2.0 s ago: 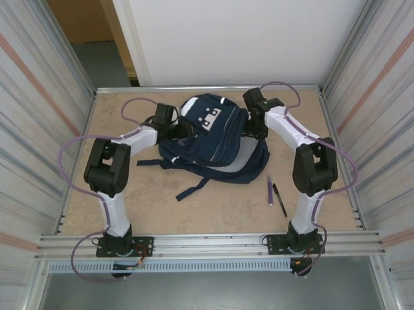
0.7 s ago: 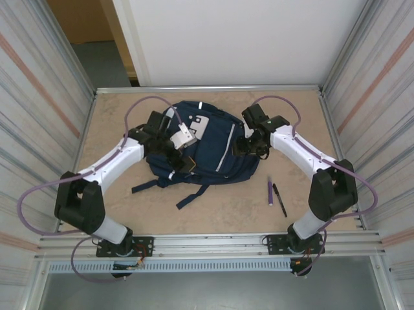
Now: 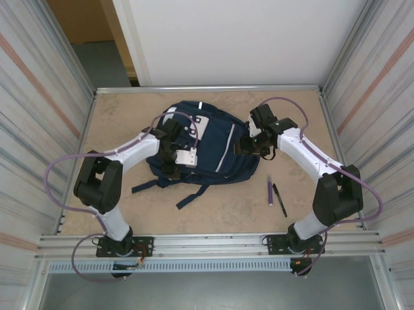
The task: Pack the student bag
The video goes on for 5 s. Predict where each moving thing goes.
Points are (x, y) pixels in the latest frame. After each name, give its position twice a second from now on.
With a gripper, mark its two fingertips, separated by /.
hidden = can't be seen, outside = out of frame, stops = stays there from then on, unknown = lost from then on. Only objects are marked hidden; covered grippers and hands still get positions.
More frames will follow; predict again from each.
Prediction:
navy blue backpack: (203, 145) (205, 145) (207, 146) (210, 146) (209, 145) (209, 145) (208, 144) (208, 144) (202, 143) (197, 133) (193, 134)
robot's left gripper: (180, 160)/(178, 175) (183, 163)/(183, 165) (192, 163)/(192, 164) (198, 161)/(199, 161) (200, 158)/(200, 158) (201, 158)/(202, 158) (203, 158)/(203, 159) (203, 159)/(204, 159) (197, 159)/(198, 160) (158, 136)/(166, 138) (170, 160)/(180, 155)
robot's right gripper: (239, 151)/(250, 152) (226, 157)/(236, 159) (200, 178)/(207, 170) (211, 172)/(215, 158) (220, 158)/(228, 158) (213, 156)/(219, 157) (214, 153)/(221, 155) (216, 157)/(216, 157) (240, 155)/(240, 155) (234, 160)/(234, 160) (200, 171)/(200, 171)

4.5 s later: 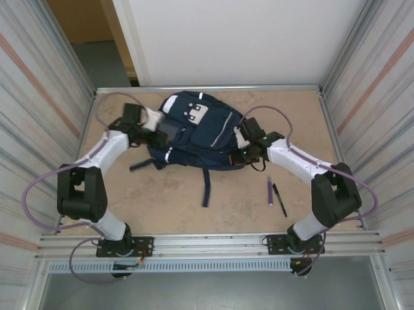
navy blue backpack: (197, 133) (193, 134) (188, 134) (184, 134) (181, 133) (183, 134) (185, 135) (184, 139) stops
robot's left gripper: (160, 137)/(167, 139) (170, 159)/(180, 154) (175, 162)/(183, 156) (166, 154)/(168, 154) (147, 135)/(152, 133) (150, 157)/(159, 152) (159, 166)/(166, 159) (159, 166)/(159, 165) (153, 163)/(154, 163) (161, 168)/(161, 168) (164, 174)/(169, 172)
robot's right gripper: (235, 160)/(235, 160) (201, 171)/(201, 171) (188, 176)/(188, 176) (213, 165)/(214, 165) (198, 165)/(198, 165) (187, 176)/(188, 176) (181, 177)/(181, 177) (175, 185)/(175, 185) (193, 178)/(193, 178) (215, 156)/(216, 155) (221, 149)/(227, 147)

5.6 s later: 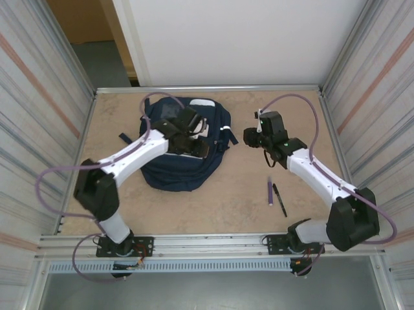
navy blue backpack: (183, 142) (183, 142) (183, 143) (183, 152) (183, 152) (183, 152) (186, 150) (194, 145) stops
robot's left gripper: (195, 149)/(204, 151) (200, 147)/(210, 149) (206, 150)/(206, 150) (201, 156)/(202, 156) (203, 158)/(203, 158) (200, 157)/(200, 157) (207, 157)/(207, 157) (220, 146)/(223, 145) (204, 161)/(213, 158) (198, 174)/(207, 171) (207, 173)/(211, 171)
robot's right gripper: (248, 132)/(257, 132) (240, 145)/(248, 145) (223, 164)/(229, 160) (208, 167)/(211, 158) (202, 168)/(204, 159) (204, 169)/(204, 169) (200, 178)/(200, 178) (201, 179)/(206, 175) (230, 142)/(249, 138) (248, 137)/(261, 140) (250, 140)/(261, 142)

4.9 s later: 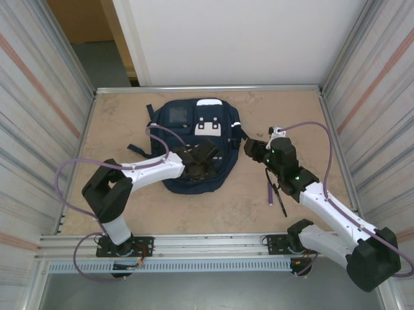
navy blue backpack: (195, 144) (195, 143) (195, 143) (196, 143) (200, 132) (190, 139) (189, 140) (189, 140) (195, 138) (204, 139) (206, 140)
robot's left gripper: (205, 174)/(210, 172) (211, 170)/(211, 169) (211, 170)/(211, 170) (213, 169)/(213, 169) (193, 171)/(202, 171) (202, 164)/(213, 162) (199, 156)/(207, 154) (201, 156)/(201, 156) (190, 165)/(190, 165) (206, 164)/(206, 164) (213, 163)/(213, 163)
robot's right gripper: (250, 140)/(261, 142) (242, 145)/(254, 147) (222, 153)/(234, 161) (222, 155)/(223, 156) (229, 141)/(230, 142) (212, 144)/(212, 144) (207, 143)/(208, 144) (208, 143)/(209, 144) (229, 136)/(229, 137) (230, 133)/(238, 143) (223, 146)/(230, 154)

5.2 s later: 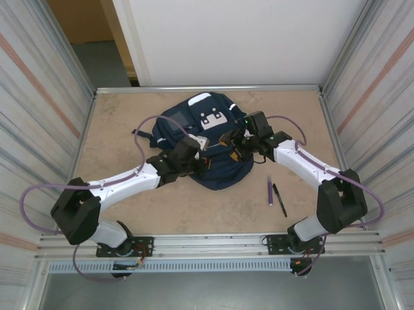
purple marker: (270, 191) (270, 191) (270, 191) (270, 191) (270, 191) (270, 191) (269, 191) (257, 179) (236, 156) (227, 150) (220, 148)
robot's left gripper: (208, 162)/(209, 162) (214, 166)/(214, 166) (185, 157)/(186, 157) (175, 149)/(190, 160) (196, 144)/(204, 159) (201, 148)/(202, 150) (195, 143)/(196, 144) (194, 144)/(195, 145) (197, 145)/(198, 145) (202, 145)/(203, 146) (203, 146)/(204, 147)
robot's right gripper: (222, 143)/(230, 153) (218, 156)/(218, 156) (214, 149)/(214, 149) (216, 150)/(216, 150) (213, 151)/(213, 152) (249, 156)/(260, 159) (265, 188)/(274, 191) (259, 188)/(262, 189) (233, 155)/(235, 157) (225, 146)/(231, 154) (272, 170)/(282, 180)

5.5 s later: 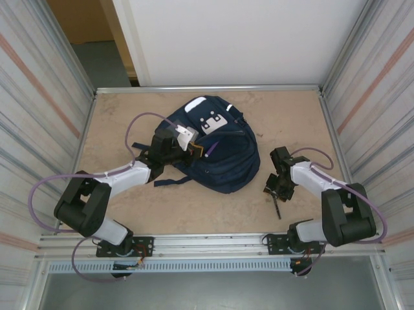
navy blue backpack: (211, 143) (211, 143) (211, 143) (211, 144) (211, 145) (213, 148) (214, 149) (214, 149) (215, 148) (217, 147) (219, 145)
purple marker: (213, 147) (213, 147) (213, 148) (213, 148) (215, 150) (219, 153) hidden hidden hidden hidden hidden
black pen: (276, 203) (270, 202) (265, 202) (263, 196) (256, 170) (238, 154) hidden hidden hidden hidden hidden
robot's left gripper: (202, 147)/(203, 148) (202, 148)/(203, 149) (203, 150)/(204, 151) (203, 150)/(204, 151) (204, 151)/(205, 152) (214, 157)/(215, 158) (214, 156)/(216, 158) (205, 160)/(210, 170) (197, 161)/(196, 173) (209, 160)/(207, 172) (215, 165)/(214, 166)
robot's right gripper: (270, 193)/(278, 198) (267, 192)/(270, 193) (261, 189)/(269, 192) (263, 201)/(269, 203) (256, 182)/(257, 183) (231, 149)/(234, 153) (239, 145)/(247, 152) (250, 155)/(261, 159) (252, 157)/(263, 161) (254, 159)/(264, 163) (253, 161)/(263, 165)

